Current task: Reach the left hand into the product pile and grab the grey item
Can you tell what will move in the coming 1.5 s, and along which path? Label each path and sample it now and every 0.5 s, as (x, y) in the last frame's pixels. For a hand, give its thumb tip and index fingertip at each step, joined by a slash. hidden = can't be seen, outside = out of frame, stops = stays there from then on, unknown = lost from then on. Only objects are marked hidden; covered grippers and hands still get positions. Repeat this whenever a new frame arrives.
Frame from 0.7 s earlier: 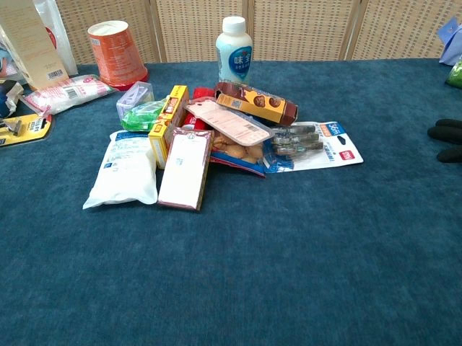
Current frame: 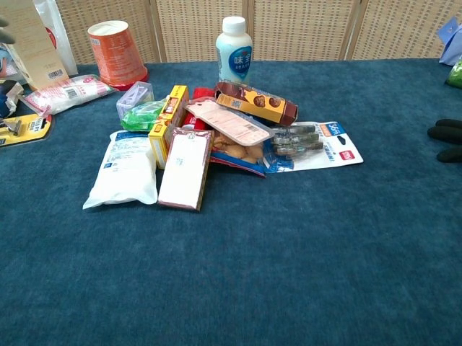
left hand: (0, 88)/(14, 41) (75, 103)/(134, 54) (102, 110)/(157, 77) (112, 110)/(143, 89)

